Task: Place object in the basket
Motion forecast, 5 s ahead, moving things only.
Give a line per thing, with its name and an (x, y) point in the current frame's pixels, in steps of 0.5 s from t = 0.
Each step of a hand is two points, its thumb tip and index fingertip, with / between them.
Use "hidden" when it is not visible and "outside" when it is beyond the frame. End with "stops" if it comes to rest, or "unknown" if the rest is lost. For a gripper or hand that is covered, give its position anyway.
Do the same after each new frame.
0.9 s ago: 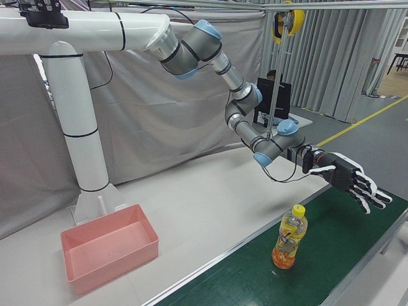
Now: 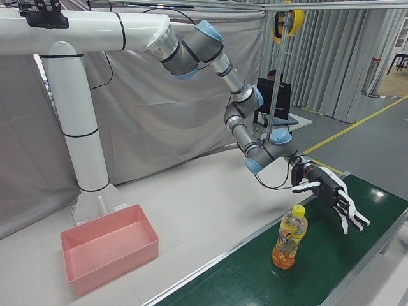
yellow-capped drink bottle: (289, 238) (289, 238) (289, 238) (289, 238) (286, 233) (282, 227) (254, 223) (212, 222) (170, 220) (148, 221) (142, 223)
five-fingered robot hand: (293, 190)/(351, 217) (281, 200)/(337, 234) (269, 210)/(323, 250) (264, 215)/(313, 254) (264, 216)/(303, 246) (265, 216)/(292, 234) (242, 213)/(258, 228) (205, 207)/(210, 225) (169, 201)/(163, 222) (147, 198)/(138, 221) (136, 198)/(128, 221)

